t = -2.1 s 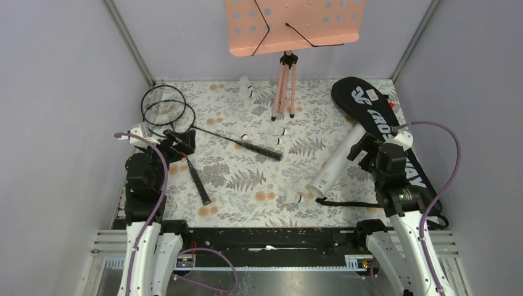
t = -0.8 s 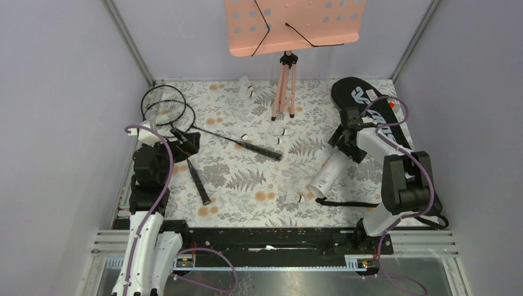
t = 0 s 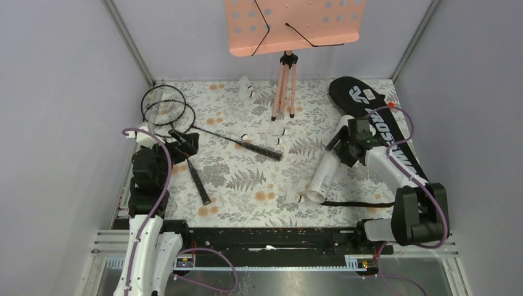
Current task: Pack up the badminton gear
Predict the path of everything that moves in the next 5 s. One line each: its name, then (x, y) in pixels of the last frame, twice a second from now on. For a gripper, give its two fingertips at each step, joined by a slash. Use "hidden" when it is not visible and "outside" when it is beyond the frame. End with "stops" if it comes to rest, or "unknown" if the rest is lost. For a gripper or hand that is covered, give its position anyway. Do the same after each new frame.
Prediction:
white shuttlecock tube: (330, 159) (324, 151) (297, 145) (282, 147) (275, 150) (271, 151) (260, 158) (262, 163) (264, 167) (261, 165) (244, 154)
white shuttlecock: (293, 197) (293, 197) (293, 197) hidden hidden (294, 200) (296, 211) (301, 216) (304, 219) stops
robot's left gripper: (178, 142)/(197, 133) (197, 136)/(213, 132) (253, 142)/(260, 150) (268, 130)/(278, 141) (278, 133)/(289, 140) (271, 136)/(282, 146) (261, 152)/(267, 167) (262, 160)/(267, 176) (264, 161)/(268, 177) (264, 160)/(268, 176) (239, 142)/(252, 153)
robot's right gripper: (327, 149)/(339, 159) (316, 145)/(326, 150) (290, 149)/(298, 141) (276, 156)/(285, 145) (270, 158)/(281, 146) (274, 163)/(288, 146) (294, 181)/(307, 162) (292, 182)/(301, 164) (287, 171)/(287, 171) (305, 168)/(305, 168) (313, 153)/(313, 153)

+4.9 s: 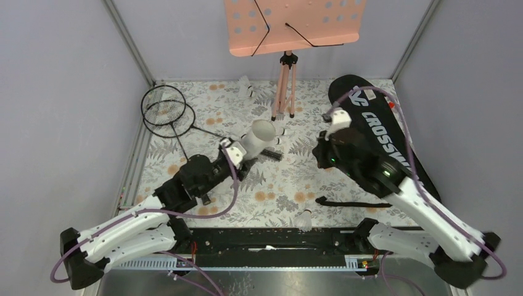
white shuttlecock tube: (246, 154) (235, 154) (233, 154) (234, 154) (237, 155) (240, 155) (241, 155) (250, 170) (254, 177) stops
white shuttlecock: (304, 219) (304, 219) (304, 219) (304, 219) (304, 219) hidden hidden (296, 169) (284, 180) (279, 178) (275, 175)
robot's left gripper: (246, 145)/(257, 158) (233, 145)/(247, 153) (233, 144)/(246, 152) (233, 145)/(247, 152) (236, 145)/(250, 153) (241, 146)/(253, 156) (241, 147)/(254, 156) (256, 162)/(263, 177) (261, 171)/(265, 188) stops
robot's right gripper: (314, 150)/(314, 150) (318, 165)/(320, 165) (303, 179)/(326, 177) (305, 218)/(323, 208) (301, 224)/(315, 212) (306, 216)/(309, 213) (308, 199)/(308, 199) (307, 170)/(307, 170) (296, 183)/(296, 183) (290, 182)/(290, 182) (283, 170)/(283, 170)

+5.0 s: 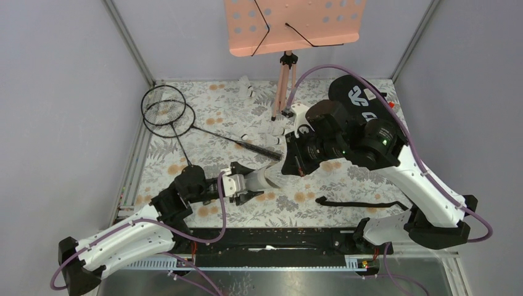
white shuttlecock tube: (254, 181) (254, 178) (254, 176) (241, 169) (230, 165) (232, 166) (238, 167) (249, 165) (249, 167) (231, 162) (222, 157)
white shuttlecock: (275, 175) (276, 172) (272, 168) (247, 151) (227, 139) (229, 139) (238, 142) hidden hidden hidden hidden
robot's left gripper: (261, 175)/(264, 192) (261, 173)/(264, 190) (259, 170)/(264, 187) (247, 160)/(257, 176) (230, 150)/(246, 162) (237, 156)/(251, 167) (247, 159)/(258, 172) (258, 160)/(267, 173) (258, 160)/(268, 174) (241, 156)/(253, 166) (217, 146)/(233, 149)
robot's right gripper: (283, 171)/(283, 171) (275, 165)/(275, 165) (268, 164)/(281, 153) (283, 158)/(304, 140) (277, 144)/(301, 129) (276, 132)/(300, 124) (259, 125)/(265, 114) (248, 138)/(251, 135) (248, 148)/(252, 141) (276, 125)/(299, 103) (284, 108)/(310, 104)

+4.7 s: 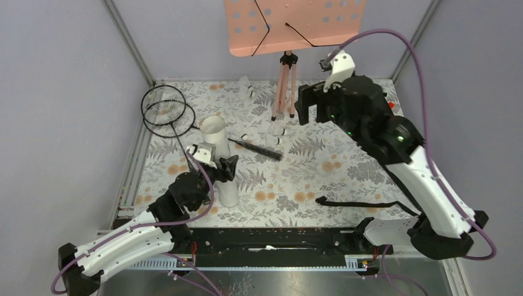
white shuttlecock tube: (220, 159) (224, 154) (226, 151) (226, 151) (226, 151) (225, 152) (229, 153) (237, 156) (245, 158) (247, 161) (246, 163)
white shuttlecock: (278, 131) (278, 131) (278, 131) (278, 131) (278, 131) (278, 132) (278, 131) (277, 127) (276, 122) (265, 129) (255, 136)
robot's left gripper: (222, 150)/(237, 155) (224, 141)/(240, 145) (226, 142)/(242, 146) (227, 143)/(242, 147) (227, 143)/(242, 148) (227, 144)/(242, 148) (227, 144)/(242, 149) (234, 147)/(248, 153) (250, 151)/(262, 163) (253, 154)/(263, 167) (251, 157)/(262, 170)
robot's right gripper: (294, 104)/(323, 94) (273, 121)/(295, 118) (261, 113)/(278, 111) (271, 118)/(282, 116) (274, 122)/(283, 120) (280, 127)/(281, 127) (283, 118)/(283, 118) (282, 119)/(282, 119) (286, 107)/(286, 107) (253, 117)/(253, 117) (253, 131)/(253, 131)

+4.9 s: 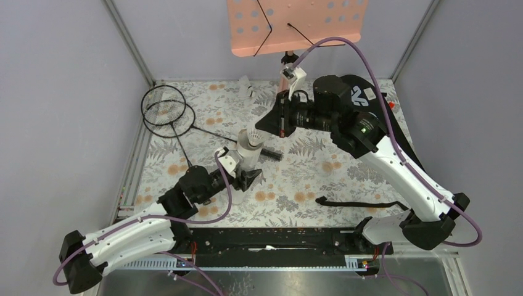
white shuttlecock tube: (246, 163) (246, 163) (247, 163) (246, 164) (243, 164) (240, 164) (226, 163) (210, 162) stops
robot's left gripper: (251, 157)/(261, 170) (251, 157)/(261, 170) (251, 158)/(262, 170) (252, 158)/(262, 171) (251, 159)/(261, 172) (250, 160)/(260, 172) (229, 152)/(243, 160) (210, 153)/(226, 156) stops
robot's right gripper: (256, 125)/(256, 125) (250, 132)/(250, 132) (253, 133)/(261, 123) (252, 133)/(255, 128) (245, 146)/(247, 142) (243, 140)/(251, 127) (276, 133)/(301, 117) (257, 133)/(279, 127) (240, 118)/(260, 113) (246, 113)/(266, 110) (273, 136)/(287, 132)

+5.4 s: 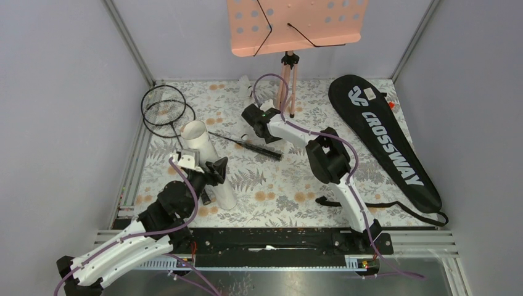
white shuttlecock tube: (209, 164) (225, 166) (240, 168) (253, 170) (257, 176) (257, 176) (257, 176) (257, 176) (256, 175) (251, 171) (228, 164)
white shuttlecock: hidden hidden hidden (288, 153) (285, 162) (276, 167) (273, 168) (274, 169) hidden (260, 155) (226, 140)
robot's left gripper: (212, 154)/(227, 157) (215, 155)/(229, 158) (244, 156)/(256, 167) (260, 167)/(266, 183) (264, 170)/(268, 187) (264, 171)/(268, 188) (263, 170)/(267, 186) (263, 170)/(267, 187) (262, 169)/(266, 185) (260, 167)/(266, 183) (233, 153)/(246, 162)
robot's right gripper: (279, 138)/(289, 135) (288, 131)/(288, 131) (282, 127)/(282, 127) (293, 154)/(293, 154) (292, 163)/(292, 163) (284, 164)/(284, 164) (281, 164)/(286, 160) (287, 163)/(292, 159) (264, 169)/(267, 166) (259, 164)/(267, 155) (277, 141)/(300, 122)

